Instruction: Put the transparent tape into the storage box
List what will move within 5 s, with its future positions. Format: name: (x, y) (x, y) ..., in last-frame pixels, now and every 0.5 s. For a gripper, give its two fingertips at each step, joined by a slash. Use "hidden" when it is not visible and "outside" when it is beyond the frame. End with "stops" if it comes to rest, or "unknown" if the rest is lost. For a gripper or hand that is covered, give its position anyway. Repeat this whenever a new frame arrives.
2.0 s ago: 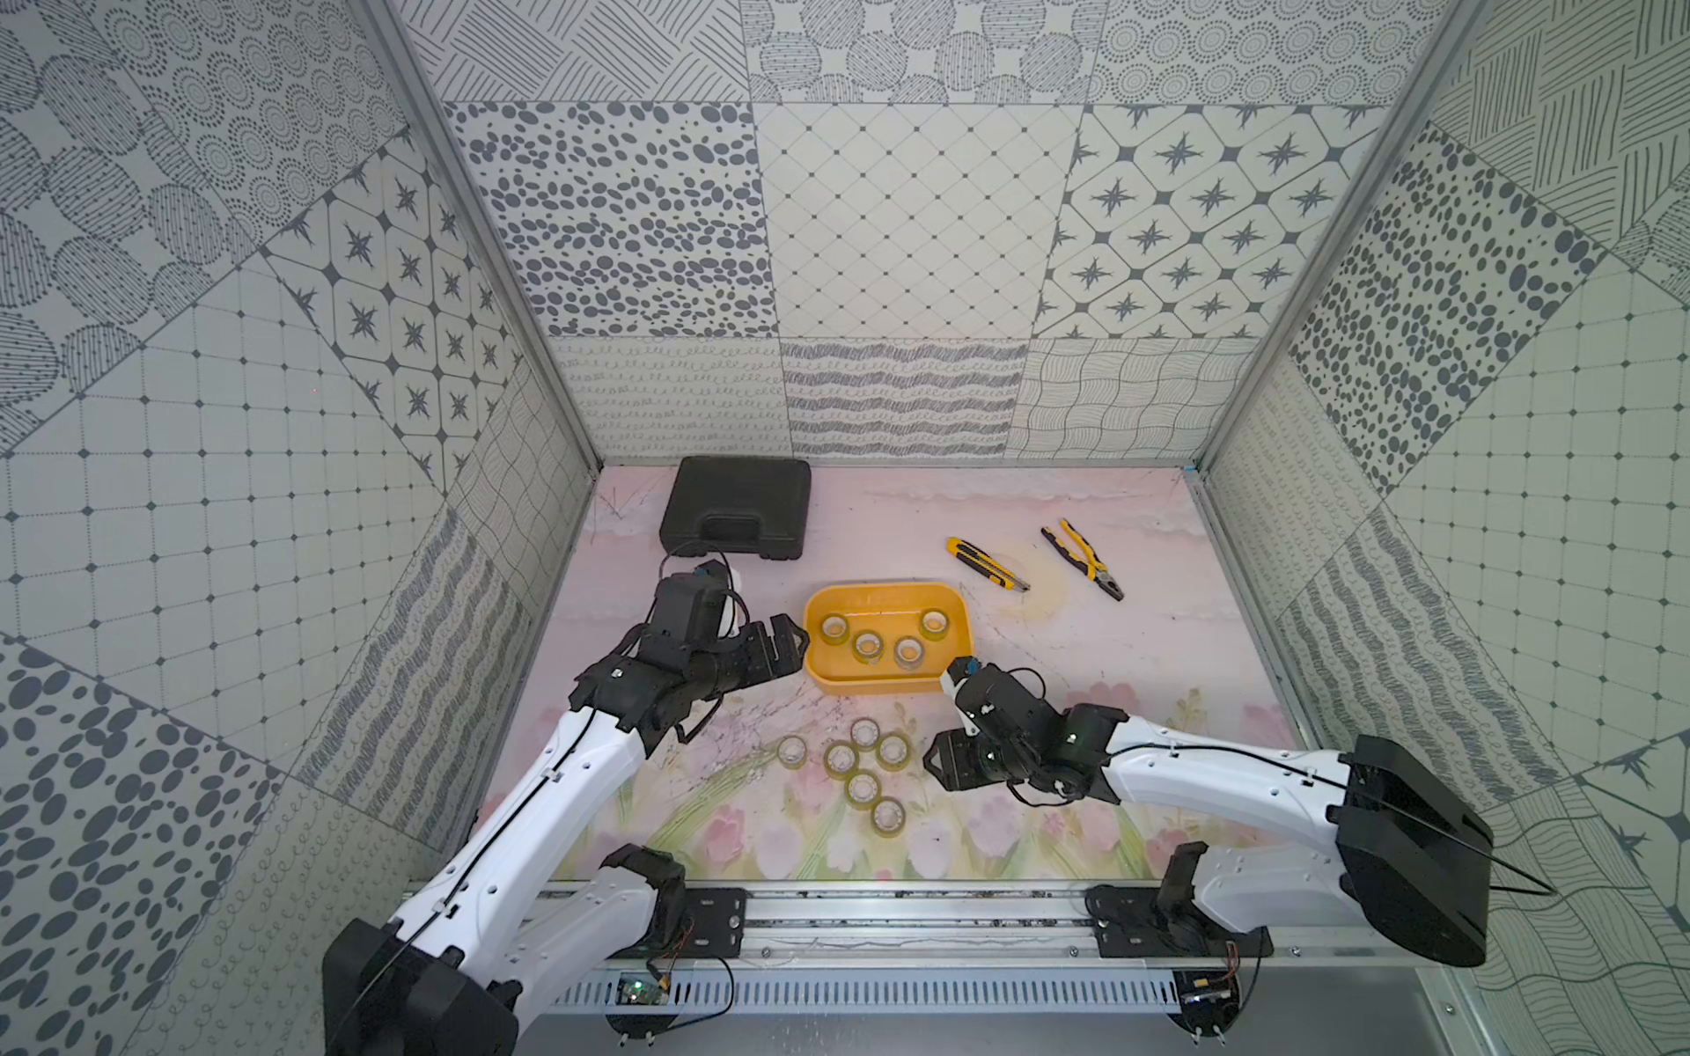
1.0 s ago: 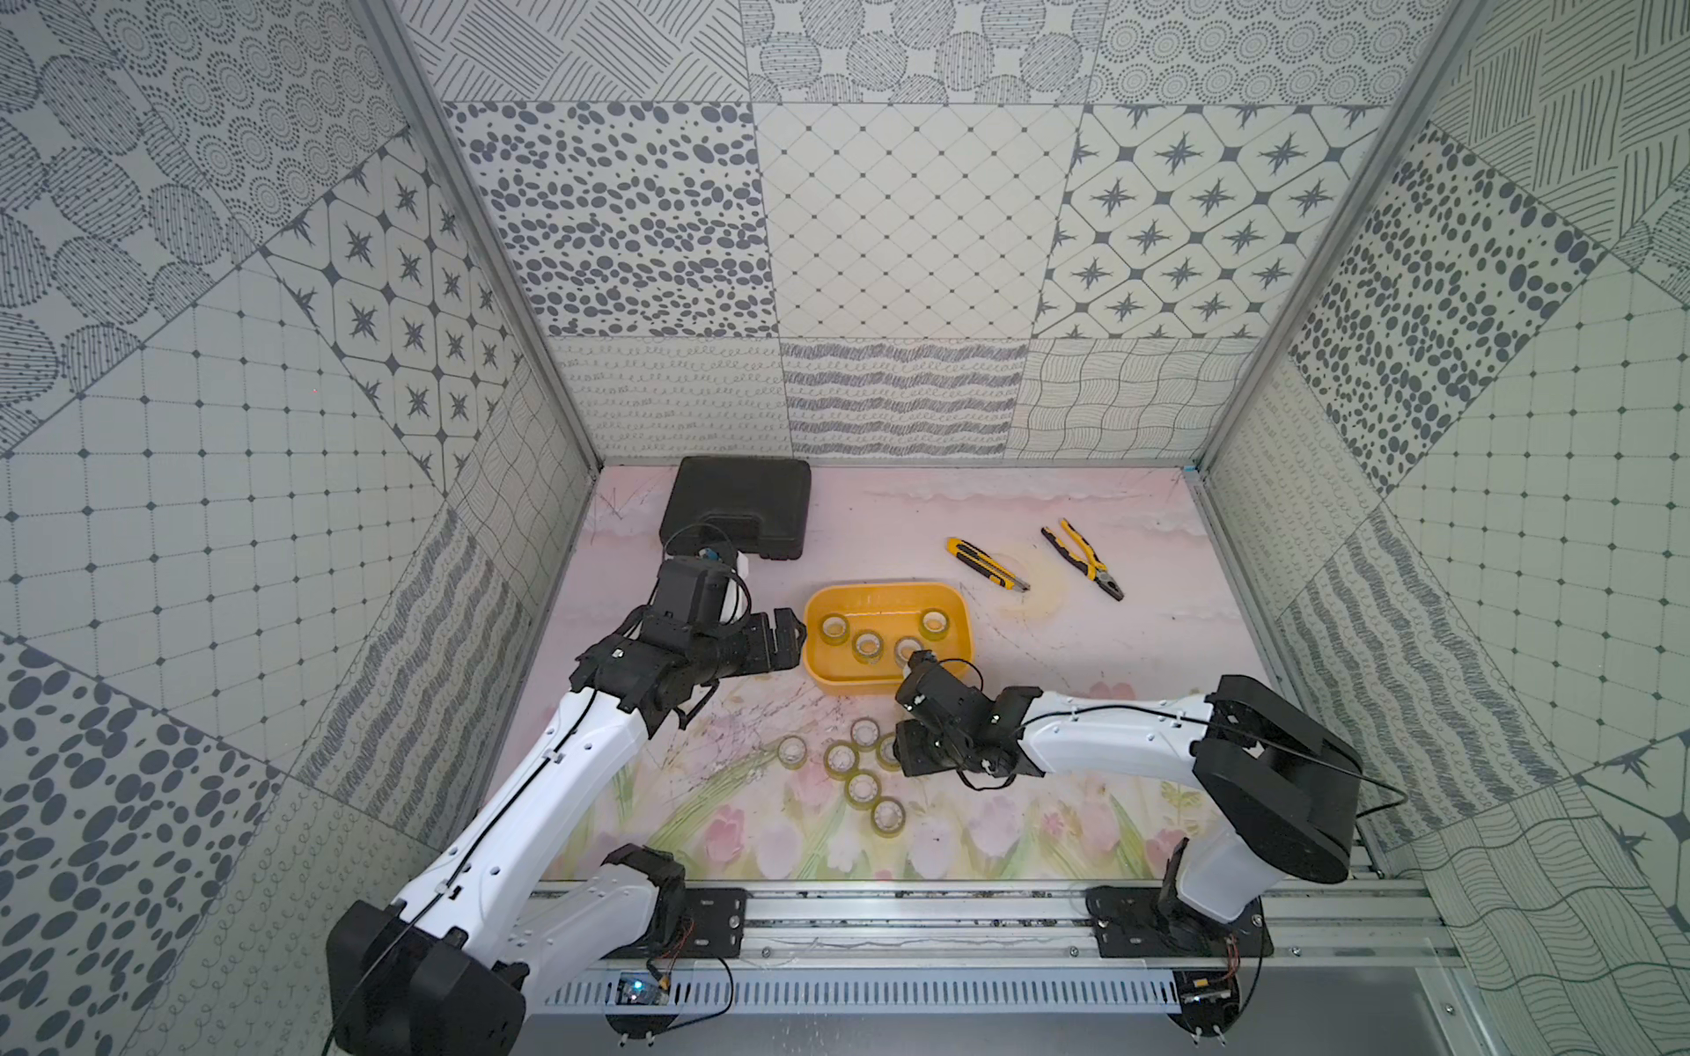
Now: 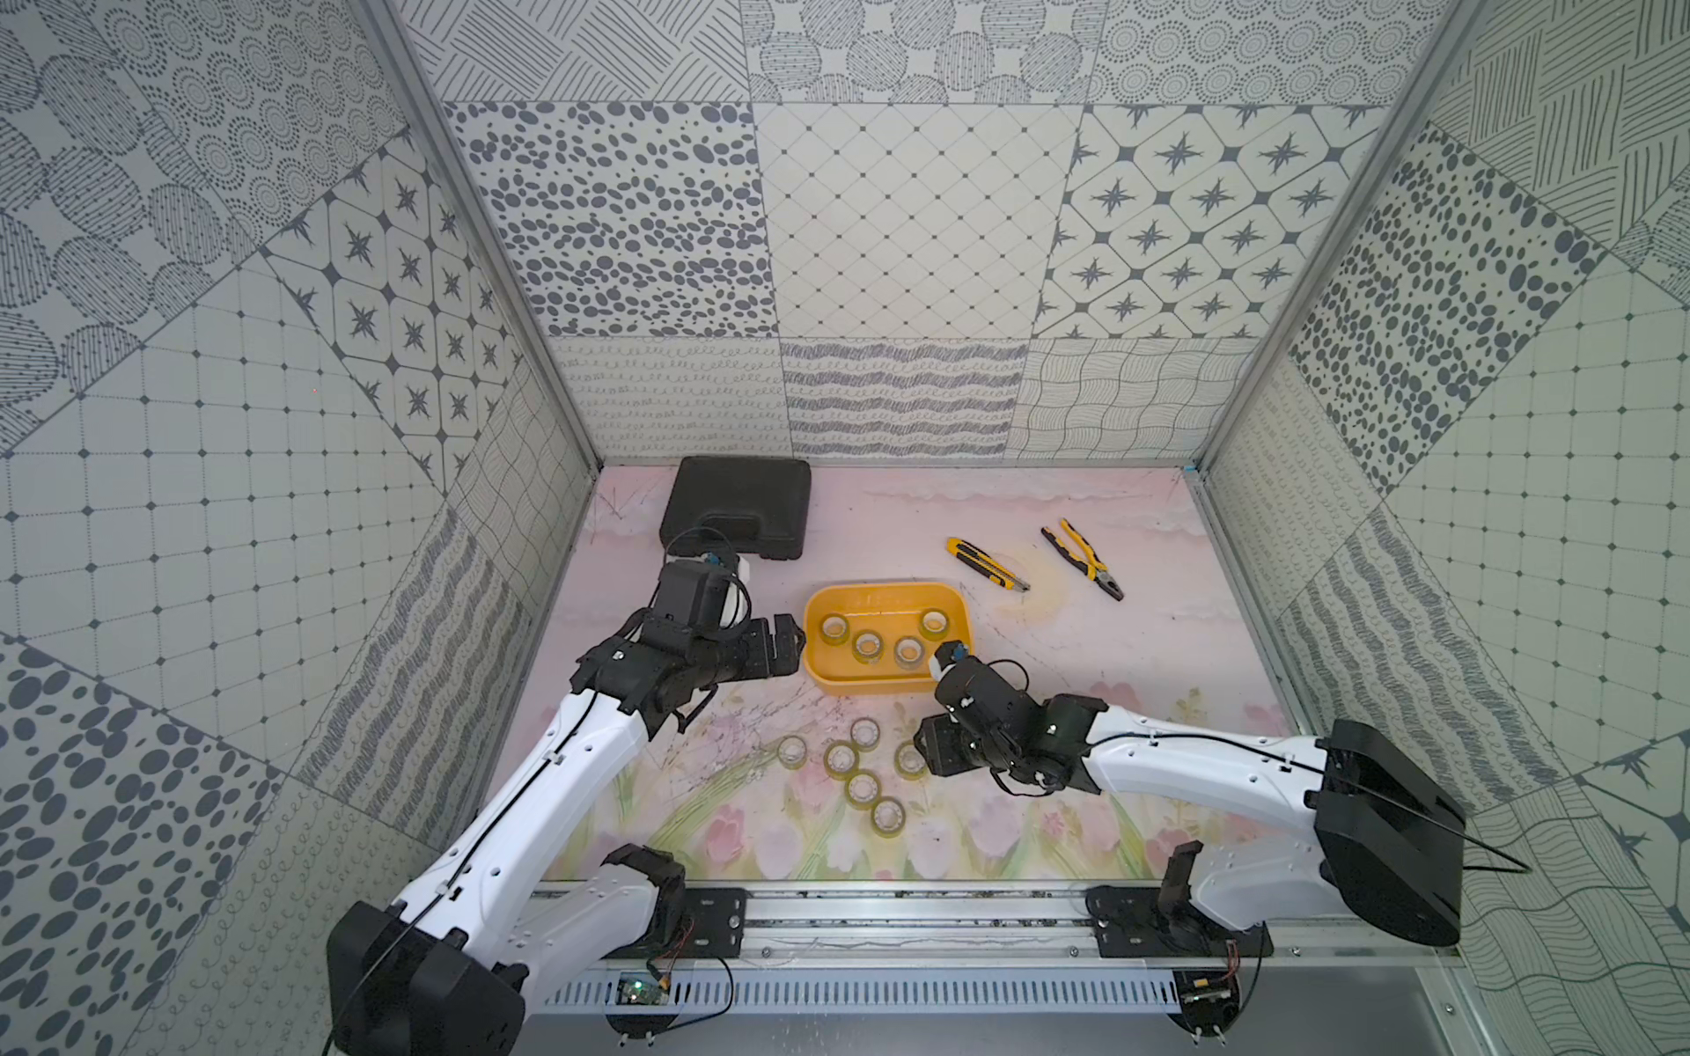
transparent tape roll: (911, 758) (911, 758) (913, 758) (928, 741) (920, 660) (896, 618) stops
left gripper: (800, 626)/(798, 663) (800, 626)/(798, 663) (800, 626)/(798, 663) (800, 626)/(798, 663) (800, 626)/(798, 663) (802, 628)/(800, 663) (806, 621)/(803, 656) (810, 611)/(807, 647) (814, 602)/(811, 639) stops
right gripper: (914, 742)/(932, 774) (911, 753)/(925, 785) (916, 753)/(926, 782) (933, 740)/(944, 772) (928, 657)/(936, 688) (899, 611)/(907, 635) (902, 624)/(913, 650) (915, 653)/(931, 682) (926, 684)/(947, 715) (913, 720)/(936, 752) (897, 745)/(920, 776)

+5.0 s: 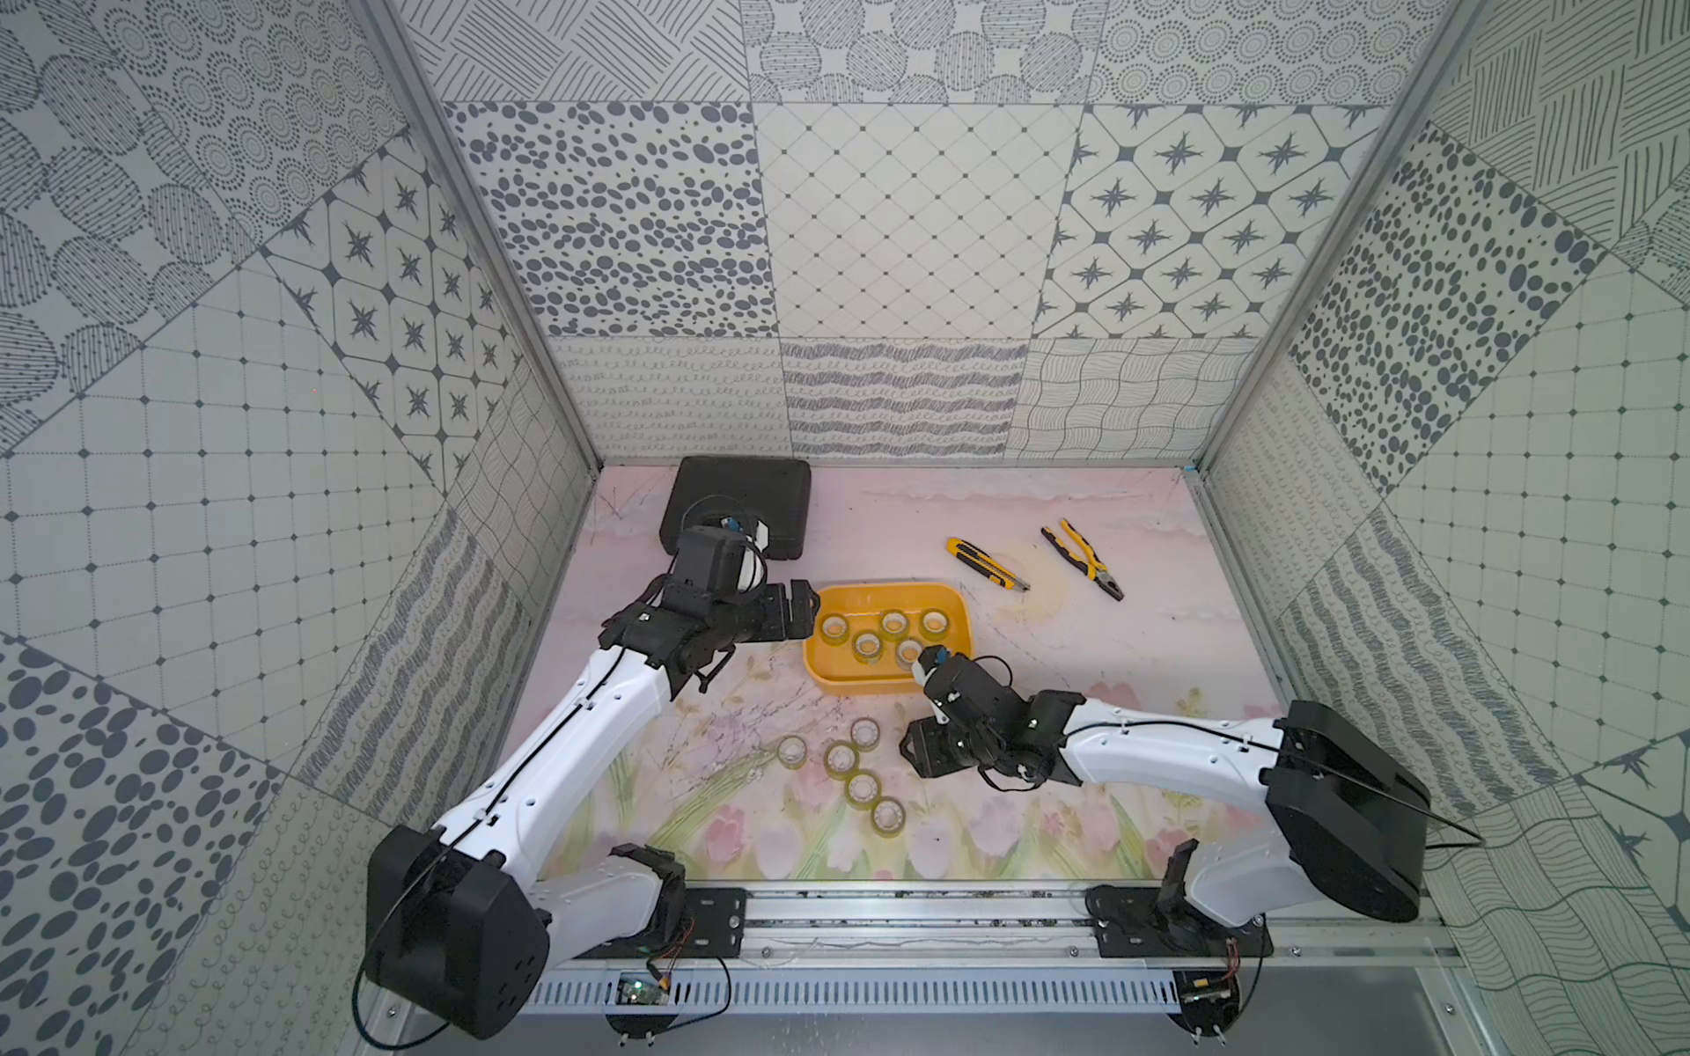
transparent tape roll: (863, 731) (863, 731) (863, 731) (893, 742) (898, 744) (898, 744) (898, 744) (898, 744) (898, 744) (904, 712) (910, 679)
right gripper: (898, 744)/(922, 776) (882, 742)/(901, 771) (866, 730)/(880, 759) (899, 739)/(910, 768) (918, 736)/(929, 768) (900, 729)/(919, 760) (887, 726)/(903, 755) (898, 737)/(914, 768) (898, 742)/(906, 771) (906, 710)/(914, 740) (914, 678)/(922, 709)

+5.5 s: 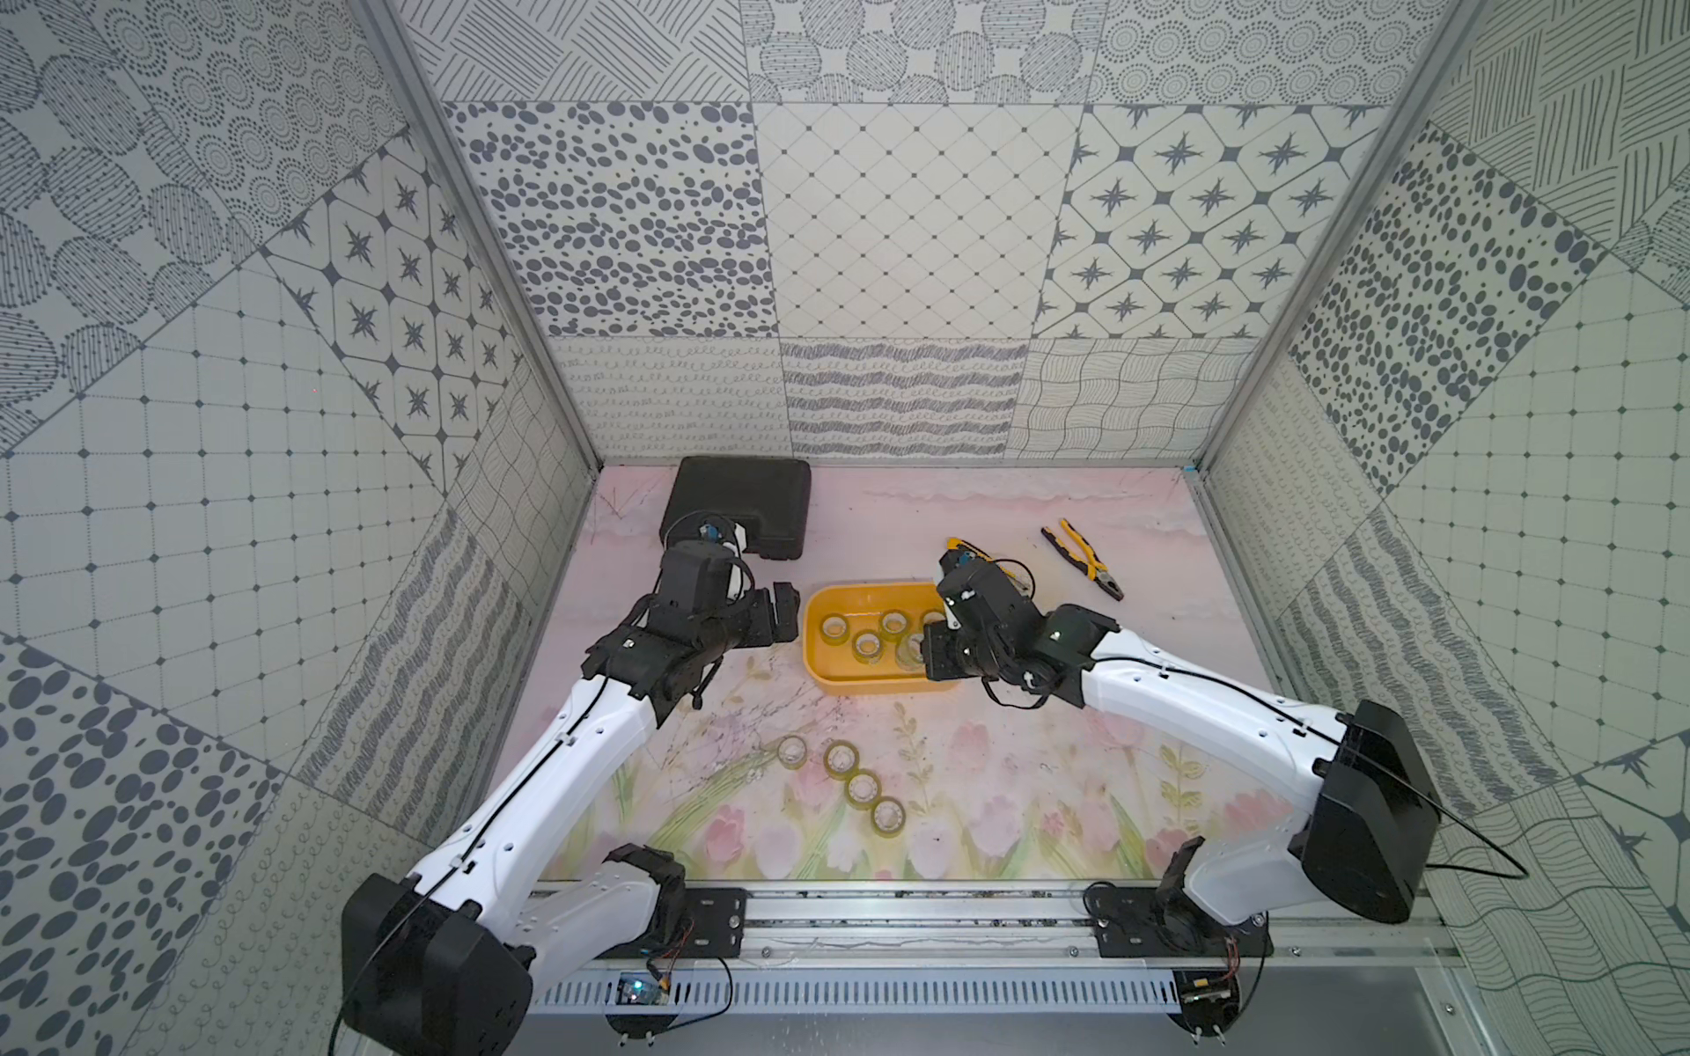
transparent tape roll: (916, 647) (880, 634) (865, 628) stops
right gripper: (922, 647)/(929, 678) (886, 626)/(894, 654) (877, 621)/(887, 648) (887, 626)/(900, 655) (897, 631)/(914, 662) (911, 692)/(932, 723) (911, 755)/(935, 787) (879, 792)/(906, 826) (885, 813)/(911, 845) (894, 811)/(916, 843) (904, 810)/(922, 841)

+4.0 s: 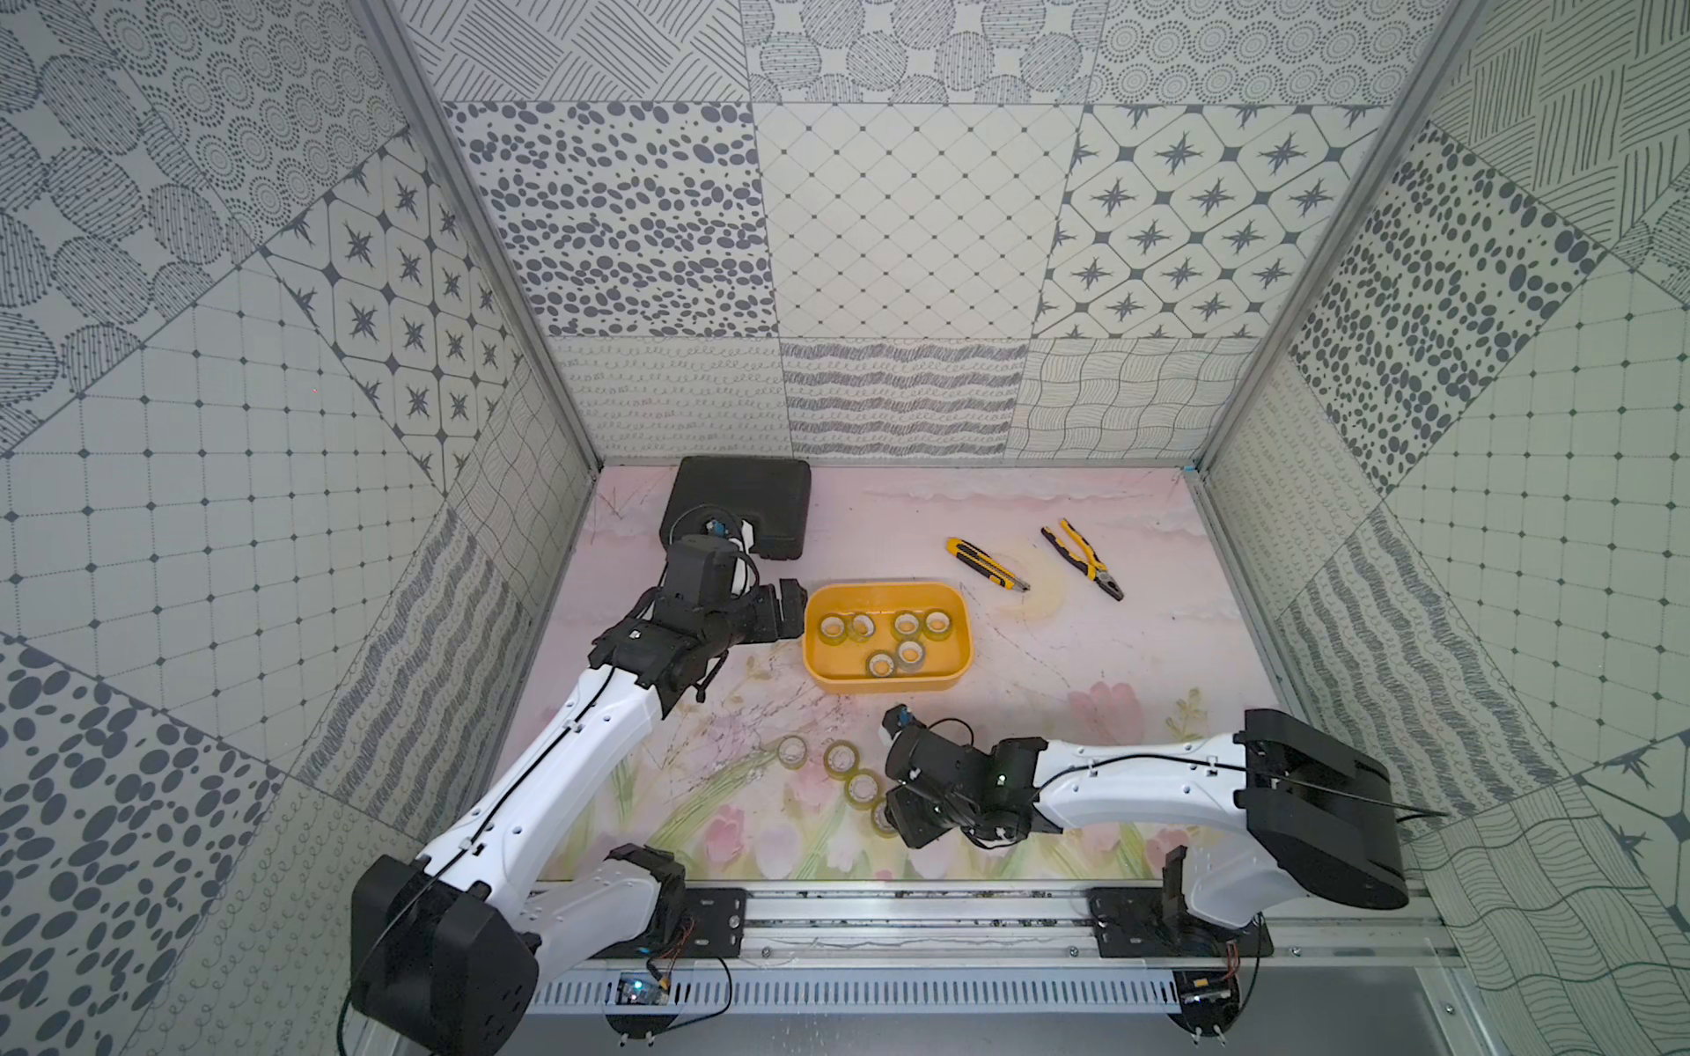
transparent tape roll: (887, 816) (896, 813) (905, 810) (914, 808) stops
right gripper: (885, 813)/(911, 845) (894, 811)/(916, 843) (904, 810)/(922, 841) (914, 808)/(927, 840) (909, 749)/(928, 782) (903, 708)/(924, 739) (860, 643)/(870, 671) (850, 616)/(858, 642) (874, 620)/(883, 647) (920, 656)/(937, 689) (925, 762)/(948, 792)

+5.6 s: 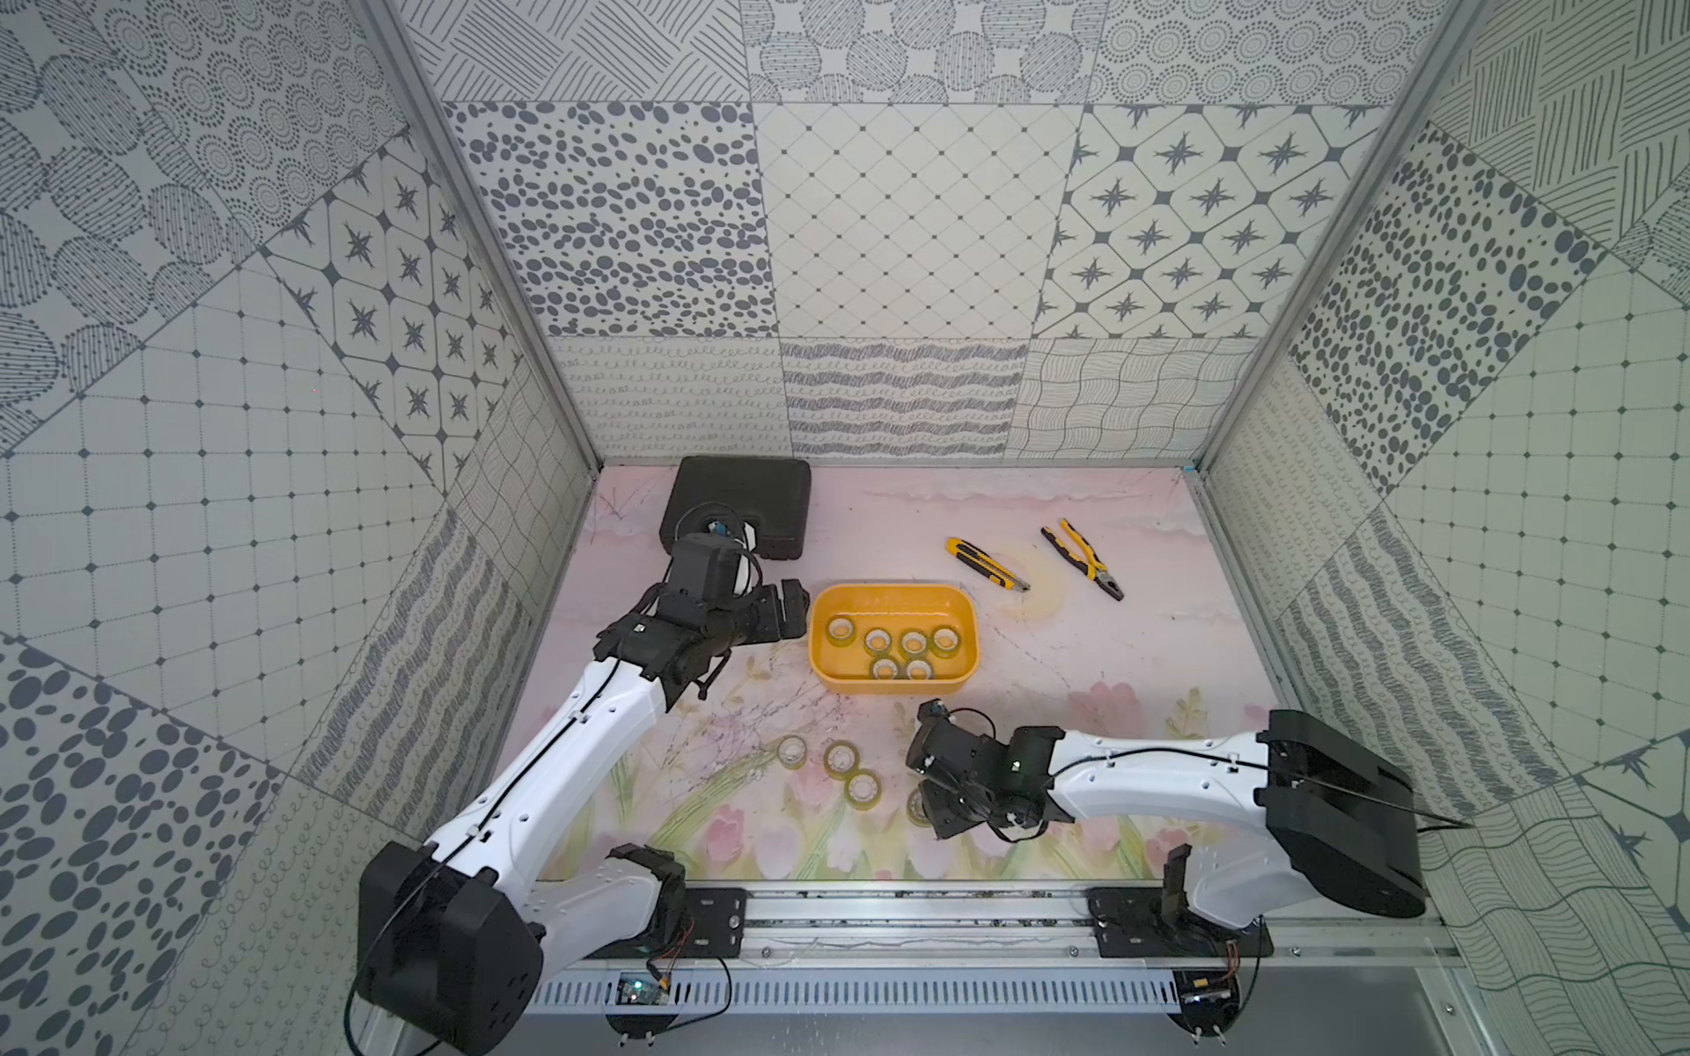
transparent tape roll: (924, 805) (934, 808) (951, 783) (942, 699) (919, 646) (899, 622) stops
right gripper: (922, 805)/(940, 837) (929, 810)/(942, 842) (952, 790)/(966, 824) (944, 700)/(958, 734) (921, 639)/(932, 669) (898, 611)/(907, 637) (904, 610)/(914, 637) (930, 643)/(945, 672) (938, 683)/(960, 715) (930, 715)/(954, 747) (923, 746)/(947, 778)

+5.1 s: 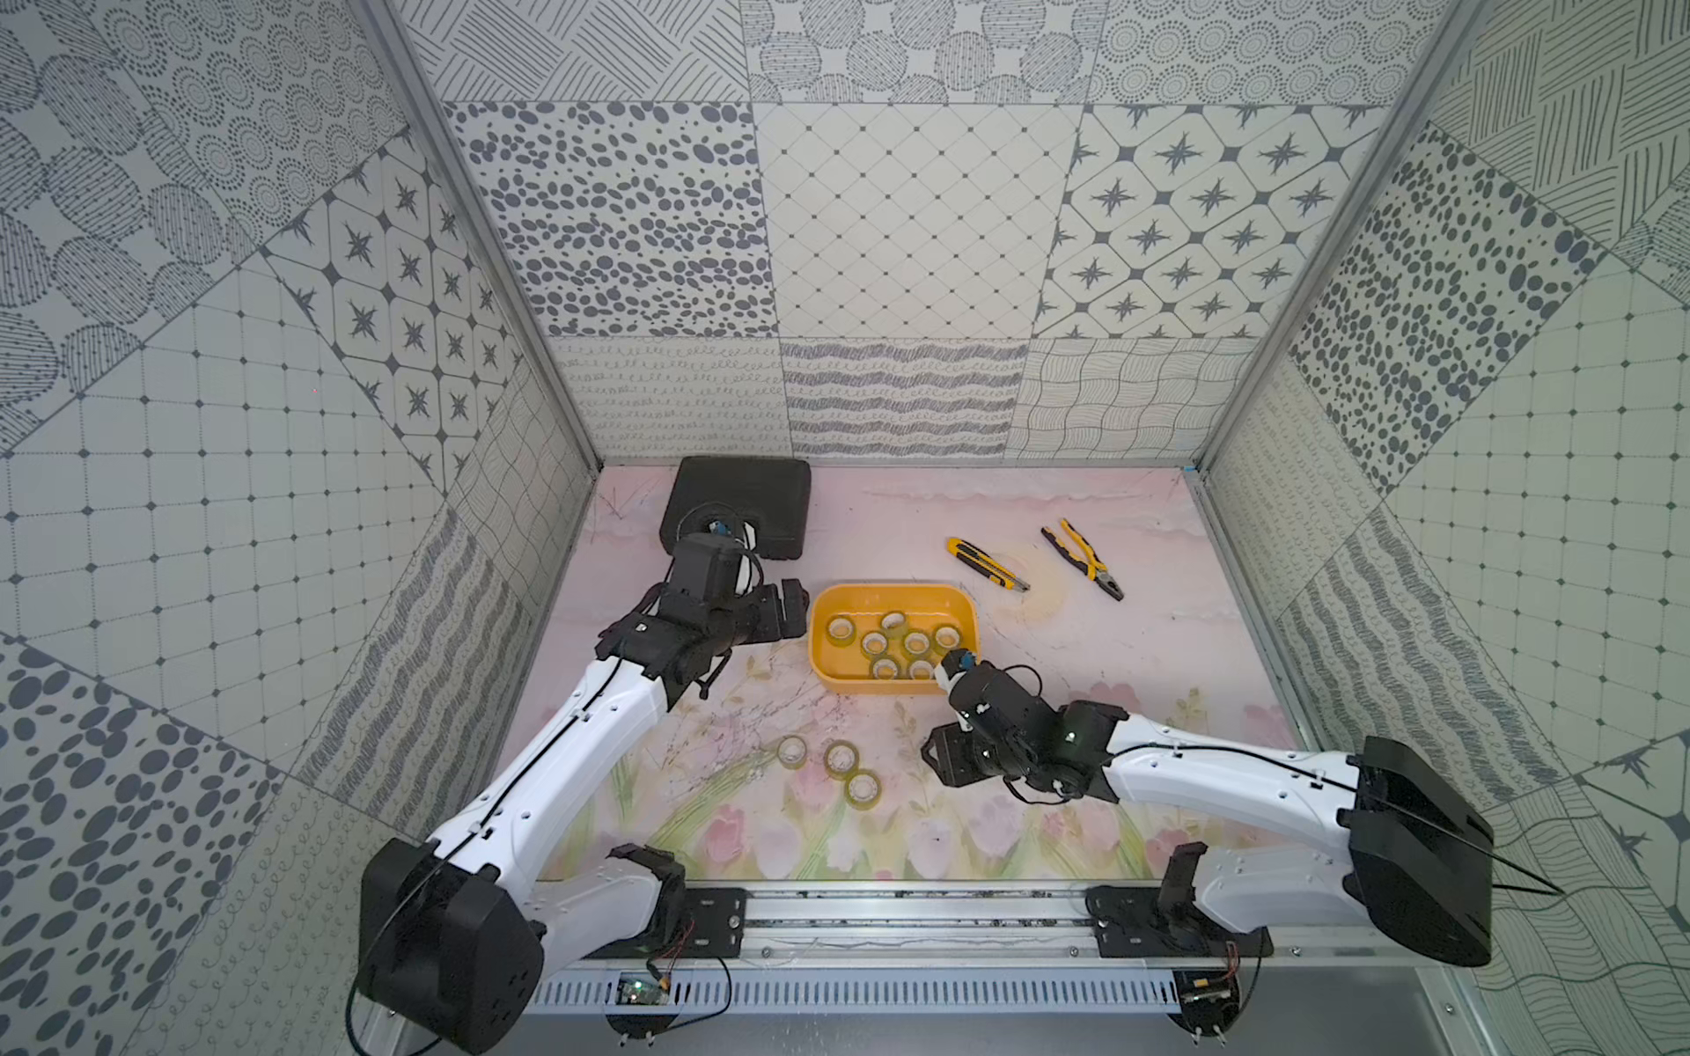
transparent tape roll: (863, 787) (863, 787) (863, 787) (887, 786) (918, 784) (921, 777) (935, 732) (926, 656) (917, 618) stops
right gripper: (922, 752)/(945, 784) (899, 772)/(922, 803) (866, 781)/(887, 813) (887, 783)/(904, 814) (920, 784)/(930, 816) (919, 778)/(927, 810) (938, 736)/(948, 769) (928, 653)/(937, 682) (915, 611)/(923, 637) stops

